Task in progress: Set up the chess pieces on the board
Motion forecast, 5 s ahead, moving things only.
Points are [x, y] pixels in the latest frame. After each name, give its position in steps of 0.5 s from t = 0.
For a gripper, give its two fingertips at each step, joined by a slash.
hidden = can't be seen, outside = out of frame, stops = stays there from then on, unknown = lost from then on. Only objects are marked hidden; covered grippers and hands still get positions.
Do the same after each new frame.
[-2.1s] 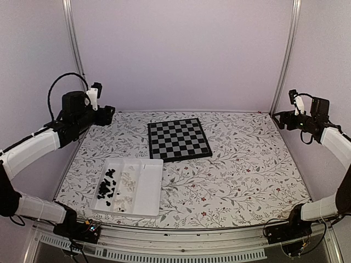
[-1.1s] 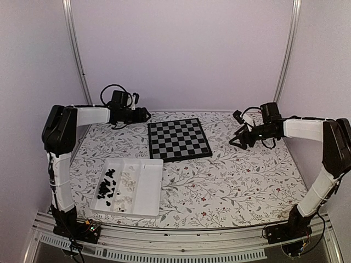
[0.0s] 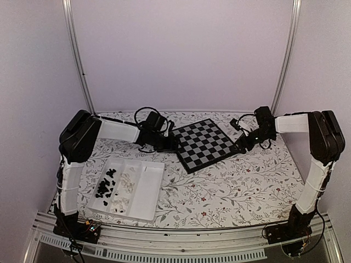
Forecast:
black and grey chessboard: [201, 144] [207, 145] [207, 145] [207, 145] [207, 145] [209, 149] [214, 158] [219, 167] [217, 172] [216, 175] [216, 175]
robot's left gripper: [172, 148]/[183, 147] [172, 123]/[187, 128] [172, 130]/[185, 134] [178, 135]/[189, 139] [172, 130]/[185, 134] [177, 137]/[187, 141] [184, 156]/[193, 162] [185, 175]/[195, 182] [175, 155]/[187, 165] [135, 164]/[144, 169] [121, 172]/[128, 174]
robot's right gripper: [231, 149]/[238, 142] [244, 145]/[252, 140] [242, 146]/[251, 143] [241, 152]/[250, 150] [241, 153]/[250, 151] [241, 153]/[249, 150] [242, 154]/[250, 151] [241, 160]/[248, 158] [244, 151]/[251, 148] [246, 147]/[251, 142] [245, 147]/[249, 144]

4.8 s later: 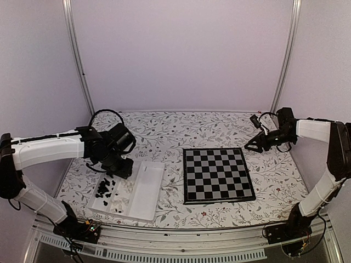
robot's left gripper: [123, 171]/[131, 174] [119, 173]/[126, 175] [119, 179]/[126, 181] [120, 179]/[125, 181] [123, 174]/[125, 175] [164, 165]/[165, 166] [209, 185]/[210, 187] [214, 188]/[215, 189] [209, 190]/[210, 192] [208, 192]/[209, 194] [200, 183]/[207, 193]
robot's right gripper: [245, 147]/[249, 143] [245, 148]/[248, 145] [245, 150]/[248, 147] [244, 151]/[247, 148] [244, 151]/[247, 148] [245, 151]/[248, 148] [247, 153]/[251, 150] stops

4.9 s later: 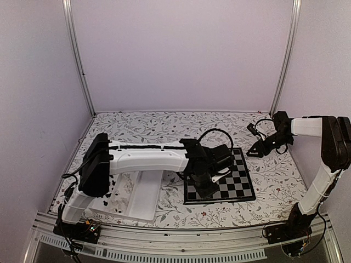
white chess queen: [124, 201] [124, 201] hidden hidden hidden hidden hidden hidden hidden hidden [217, 196]
robot's left gripper: [203, 186]/[209, 195] [138, 164]/[147, 169] [122, 188]/[129, 191] [122, 197]/[127, 200] [124, 201]/[128, 202] [127, 182]/[129, 183] [181, 174]/[182, 176] [212, 180]/[213, 182] [217, 188]/[218, 190] [216, 190]/[218, 193] [216, 191]/[217, 194]
robot's right gripper: [248, 154]/[251, 151] [247, 154]/[250, 151] [238, 148]/[240, 142] [238, 149]/[241, 143] [238, 149]/[241, 143] [238, 151]/[240, 145] [238, 154]/[241, 148] [243, 153]/[247, 149] stops

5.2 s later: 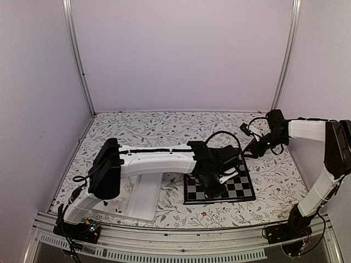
white chess queen: [217, 197] [217, 198] [215, 198] [215, 198] [215, 198] [215, 198] [215, 197] [218, 191] [219, 187] [220, 186] hidden
robot's left gripper: [214, 192]/[217, 196] [215, 190]/[218, 194] [212, 163]/[218, 172] [178, 156]/[187, 164] [173, 151]/[183, 158] [166, 154]/[176, 160] [166, 153]/[176, 158] [167, 154]/[177, 159] [170, 154]/[179, 160] [178, 168]/[185, 175] [203, 169]/[208, 175]
robot's right gripper: [242, 154]/[246, 150] [242, 154]/[246, 150] [243, 151]/[245, 144] [228, 193]/[225, 182] [221, 203]/[218, 190] [217, 204]/[215, 190] [217, 202]/[216, 188] [219, 194]/[220, 185] [222, 190]/[222, 184] [222, 187]/[222, 185] [215, 173]/[215, 171]

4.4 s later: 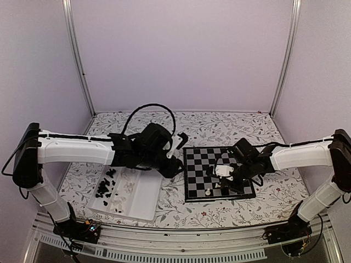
white chess queen: [220, 186] hidden hidden hidden hidden [222, 133] [224, 134] [224, 137] [223, 156] [220, 190] [218, 192]
robot's left gripper: [175, 162]/[183, 169] [198, 169]/[204, 174] [211, 172]/[213, 175] [211, 173]/[213, 175] [213, 138]/[216, 140] [217, 130]/[220, 132] [220, 133]/[223, 135] [219, 133]/[225, 138] [188, 128]/[197, 134] [151, 131]/[162, 133] [150, 133]/[161, 136]
robot's right gripper: [222, 187]/[222, 185] [217, 176]/[217, 174] [215, 176]/[215, 174] [216, 177]/[216, 172] [225, 134]/[226, 130] [224, 134]/[222, 135] [226, 133]/[224, 135] [225, 133]/[225, 133] [224, 157]/[224, 156] [221, 191]/[221, 189] [220, 192]/[220, 191]

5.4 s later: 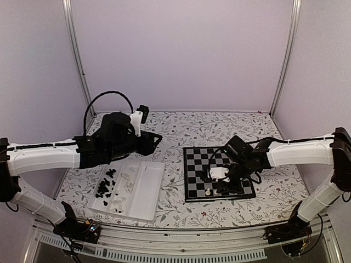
white chess rook: [129, 185] [129, 185] [129, 185] [129, 185] [129, 185] hidden hidden hidden [191, 191] stops
robot's left gripper: [150, 135]/[161, 137] [149, 138]/[160, 140] [127, 172]/[134, 174] [122, 182]/[129, 184] [125, 180]/[131, 182] [127, 184]/[130, 185] [126, 168]/[129, 169] [170, 181]/[172, 182] [189, 187]/[191, 189] [191, 191]/[193, 193] [191, 189]/[195, 193]
robot's right gripper: [218, 192]/[218, 189] [219, 194]/[218, 186] [230, 170]/[232, 160] [232, 169]/[234, 159] stops

